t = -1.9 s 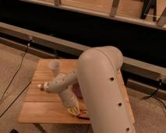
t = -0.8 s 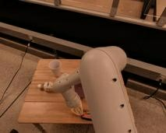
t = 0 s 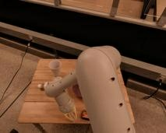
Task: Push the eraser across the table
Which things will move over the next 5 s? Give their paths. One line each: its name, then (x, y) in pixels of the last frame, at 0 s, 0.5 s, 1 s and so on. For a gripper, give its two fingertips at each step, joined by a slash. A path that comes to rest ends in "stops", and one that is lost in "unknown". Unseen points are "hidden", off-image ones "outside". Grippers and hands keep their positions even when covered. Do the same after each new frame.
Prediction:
orange and black eraser: (91, 116) (91, 116) (91, 116) (91, 116) (92, 116) (92, 114) (93, 112) (95, 111) (96, 109) stops
robot's right gripper: (74, 120)/(75, 120) (77, 125)/(78, 125) (83, 129)/(84, 128) (87, 128)/(88, 127) (89, 125)/(90, 125) (92, 123)/(93, 122) (93, 119)/(95, 119) (96, 116)/(97, 116) (98, 115)/(99, 114) (91, 117)/(92, 117) (83, 119)/(84, 118)

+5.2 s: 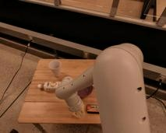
orange and black eraser: (96, 109) (96, 109) (97, 109) (99, 109) (101, 109) (105, 109) (108, 109) (111, 109) (112, 110) stops
robot's right gripper: (81, 117)/(82, 116) (80, 112)/(81, 112) (84, 111)/(85, 111) (89, 110)/(90, 110) (93, 110)/(94, 109) (97, 109)/(98, 108) (100, 109)/(101, 109) (102, 109)/(104, 109) (103, 108)/(104, 108) (101, 106)/(104, 105) (93, 103)/(106, 101)

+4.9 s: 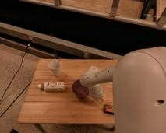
orange and black eraser: (113, 110) (113, 110) (113, 110) (113, 110) (113, 110) (113, 110) (113, 110) (113, 110) (113, 110) (113, 110) (116, 110)
robot's right gripper: (95, 104)/(107, 102) (90, 102)/(106, 99) (89, 102)/(106, 99) (89, 102)/(106, 99) (93, 102)/(103, 100) (96, 101)/(99, 101) (93, 103)/(105, 100) (92, 105)/(109, 101) (95, 107)/(112, 104) (101, 109)/(114, 107) (107, 108)/(115, 107)

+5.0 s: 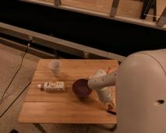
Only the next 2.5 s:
robot's right gripper: (107, 108)/(115, 107) (112, 108)/(113, 108) (109, 108)/(120, 107) (106, 107)/(125, 105) (105, 106)/(123, 104) (104, 107)/(123, 105)

